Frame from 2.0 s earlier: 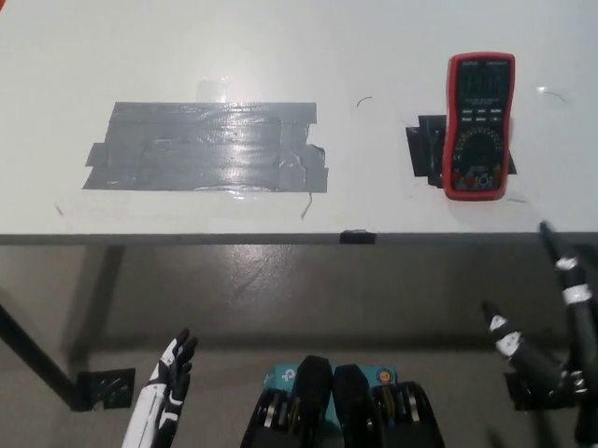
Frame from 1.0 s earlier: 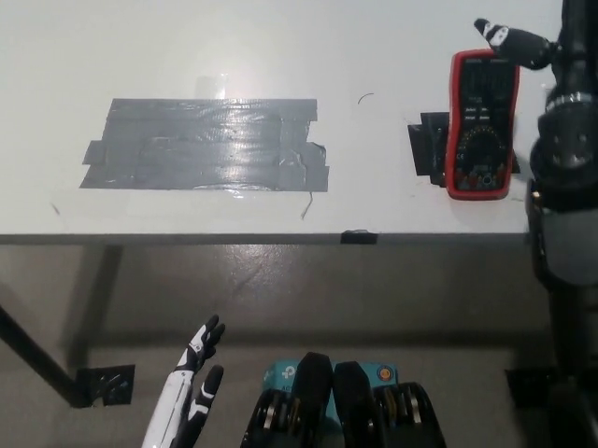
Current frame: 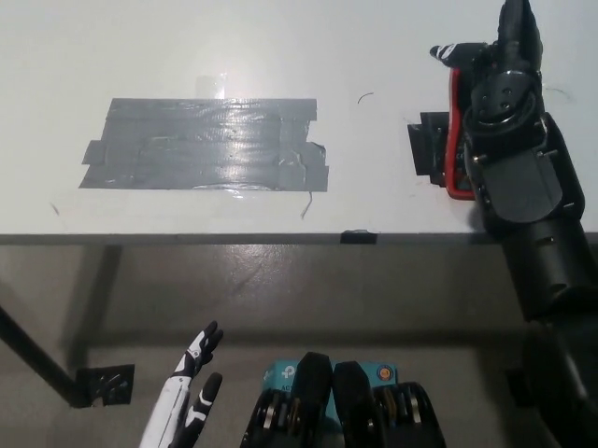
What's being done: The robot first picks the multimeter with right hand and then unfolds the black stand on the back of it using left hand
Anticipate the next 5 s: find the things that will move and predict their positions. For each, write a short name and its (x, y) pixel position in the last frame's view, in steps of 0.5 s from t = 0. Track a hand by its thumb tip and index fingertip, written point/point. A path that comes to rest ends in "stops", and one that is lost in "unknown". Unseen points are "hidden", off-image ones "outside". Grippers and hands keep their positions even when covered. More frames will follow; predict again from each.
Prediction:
red multimeter: (479, 126) (479, 126) (479, 126) (479, 126) (479, 126) (480, 125) (479, 122) (471, 123) (472, 142) (486, 168) (501, 159)
left robot hand: (218, 374)/(221, 331) (220, 374)/(222, 330) (220, 373)/(222, 329) (220, 372)/(223, 328) (220, 370)/(223, 326) (220, 366)/(223, 321) (220, 362)/(223, 316) (221, 357)/(223, 311) (222, 347)/(226, 297) (226, 321)/(231, 264) (227, 282)/(238, 204)
right robot hand: (431, 51)/(516, 0) (442, 66)/(523, 0) (443, 67)/(529, 1) (434, 79)/(517, 19) (431, 86)/(513, 32) (435, 85)/(515, 39) (449, 68)/(518, 47) (468, 56)/(519, 68) (497, 73)/(522, 98) (529, 103)/(532, 124) (558, 87)/(546, 111)

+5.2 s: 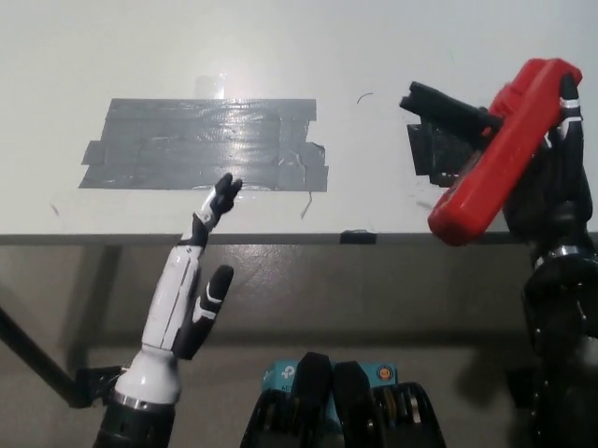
red multimeter: (505, 151) (478, 193) (469, 225) (474, 229) (478, 224) (482, 208) (489, 188) (505, 156) (504, 148) (511, 140) (510, 141)
left robot hand: (227, 267)/(240, 181) (220, 274)/(250, 107) (243, 358)/(272, 94) (282, 401)/(300, 107) (325, 397)/(337, 123) (339, 416)/(346, 140) (342, 443)/(349, 160) (340, 446)/(373, 180) (322, 446)/(306, 141) (368, 446)/(370, 202) (394, 446)/(414, 213)
right robot hand: (567, 76)/(551, 103) (553, 87)/(480, 61) (548, 106)/(445, 62) (555, 109)/(446, 63) (561, 101)/(448, 55) (567, 84)/(451, 36) (576, 63)/(457, 15) (596, 34)/(479, 0) (593, 27)/(481, 0) (596, 33)/(494, 0) (596, 38)/(496, 0)

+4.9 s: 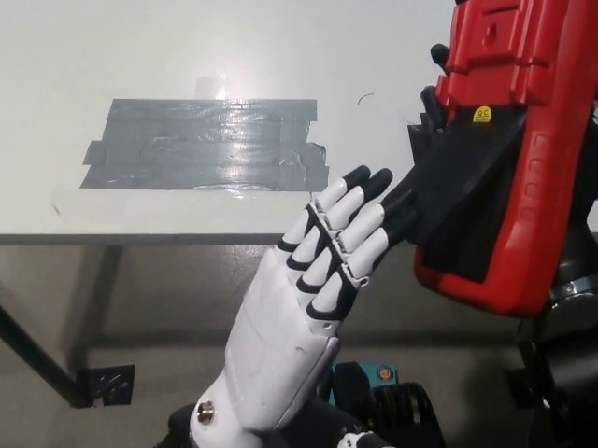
red multimeter: (509, 140) (514, 145) (523, 141) (553, 125) (518, 138) (484, 146) (480, 133) (434, 122) (408, 125) stops
left robot hand: (394, 446)/(414, 209) (384, 446)/(408, 236) (344, 446)/(366, 247) (277, 446)/(265, 261) (255, 444)/(227, 290) (245, 446)/(218, 309) (239, 446)/(213, 312) (232, 446)/(201, 308) (223, 446)/(190, 305) (232, 389)/(199, 243) (241, 327)/(211, 180)
right robot hand: (596, 37)/(495, 0) (596, 42)/(500, 0) (596, 38)/(516, 2) (591, 28)/(576, 22) (533, 57)/(539, 70) (462, 80)/(503, 76) (441, 75)/(496, 56) (395, 79)/(448, 31) (379, 72)/(423, 18) (416, 41)/(476, 9) (453, 45)/(523, 21)

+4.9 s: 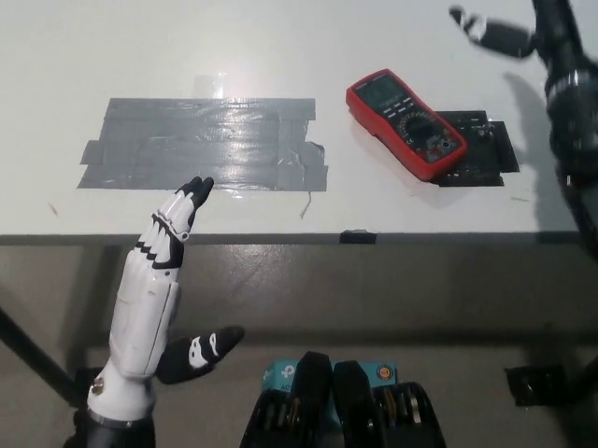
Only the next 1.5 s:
left robot hand: (242, 331)/(211, 180) (238, 309)/(212, 177) (221, 289)/(201, 183) (163, 287)/(164, 231)
right robot hand: (451, 10)/(528, 0) (462, 186)/(504, 105) (478, 226)/(521, 153) (466, 272)/(507, 203)

